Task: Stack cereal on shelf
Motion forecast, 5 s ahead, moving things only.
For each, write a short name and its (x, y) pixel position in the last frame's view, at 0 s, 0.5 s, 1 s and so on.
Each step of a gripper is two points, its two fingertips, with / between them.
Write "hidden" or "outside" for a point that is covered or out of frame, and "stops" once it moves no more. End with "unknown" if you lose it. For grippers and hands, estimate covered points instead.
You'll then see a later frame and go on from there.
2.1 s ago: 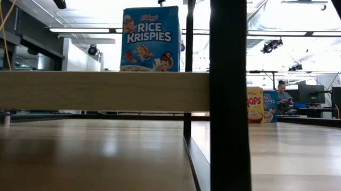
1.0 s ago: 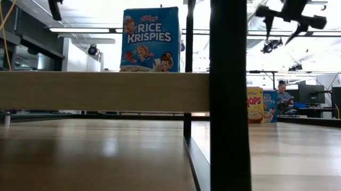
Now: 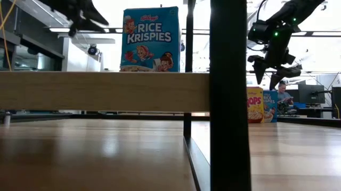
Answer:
blue Rice Krispies box: (268, 106) (267, 106) (267, 106) (265, 102) (254, 77) (243, 47) hidden hidden hidden hidden (127, 4)
left gripper: (109, 24)/(106, 32) (120, 30)/(117, 37) (120, 29)/(117, 36) (119, 22)/(116, 30) (117, 13)/(115, 21) outside outside outside outside outside outside
right gripper: (259, 85)/(270, 91) (257, 88)/(265, 95) (261, 96)/(268, 101) (264, 98)/(268, 101) (258, 71)/(262, 76) (248, 40)/(253, 46) outside outside outside outside outside

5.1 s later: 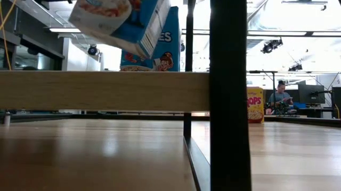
blue Rice Krispies box: (127, 4) (148, 14) (190, 21) (199, 25) (194, 30) (189, 33) (184, 36) (188, 36) (192, 37) (196, 37) (197, 37)
blue Rice Krispies box: (150, 46) (158, 46) hidden hidden hidden hidden hidden hidden hidden hidden hidden
wooden shelf with black frame: (121, 91) (133, 91) (166, 92) (170, 93) stops

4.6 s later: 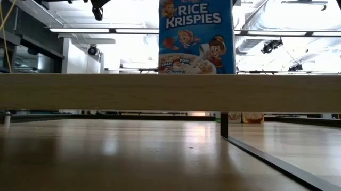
left gripper: outside outside outside (135, 0)/(135, 10) (142, 0)/(143, 10) stops
right gripper: outside outside outside (253, 58)/(267, 65) (252, 77)/(260, 79) (250, 84)/(258, 87) (250, 89)/(256, 92) (252, 89)/(256, 91) (250, 79)/(253, 81) (247, 72)/(251, 73) (245, 69)/(252, 71)

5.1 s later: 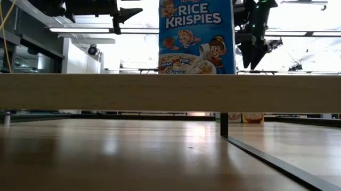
right gripper: (245, 68)/(252, 70) (246, 69)/(250, 71) (248, 76)/(254, 78) (246, 86)/(251, 88) (245, 94)/(249, 95) (244, 96)/(248, 98) (244, 95)/(249, 97) (245, 95)/(249, 96) (246, 95)/(251, 97) (247, 98)/(252, 100) (249, 100)/(253, 101)

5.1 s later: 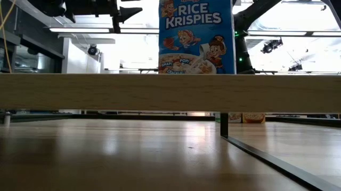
yellow Corn Pops box: (254, 105) (263, 90) (241, 50) (181, 10) (165, 23) (155, 28) (149, 28) (144, 28) (140, 22) (137, 12) (134, 4)
left gripper: (142, 0)/(143, 9) (142, 0)/(143, 8) (140, 0)/(141, 1) outside outside outside outside (128, 28)/(140, 16) (129, 21)/(138, 14) (129, 9)/(135, 12) (126, 1)/(131, 9)
right gripper: (249, 100)/(253, 101) (257, 81)/(260, 84) (251, 50)/(253, 52) outside (172, 17)/(174, 15) (168, 18)/(169, 14) (162, 19)/(160, 13) (156, 21)/(152, 13) outside outside outside

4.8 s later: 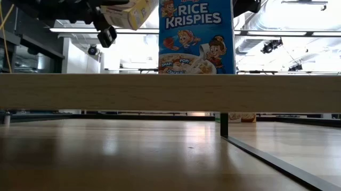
blue Rice Krispies box: (197, 37) (197, 37) (197, 37) (197, 37) (197, 37) (197, 37) (197, 37) (197, 37) (201, 36) (206, 35) (206, 35)
yellow Corn Pops box: (135, 5) (133, 1) (131, 0) (129, 0) (130, 0) (134, 1) (127, 14) (122, 33) (121, 39) (118, 39) (107, 42)
left gripper: (129, 2)/(133, 11) (120, 0)/(128, 6) (118, 0)/(127, 5) (115, 0)/(126, 4) (120, 0)/(128, 5) (126, 0)/(132, 7) (118, 16)/(124, 22) (110, 42)/(116, 45) (105, 51)/(112, 52) (101, 46)/(110, 46) (99, 25)/(114, 21)

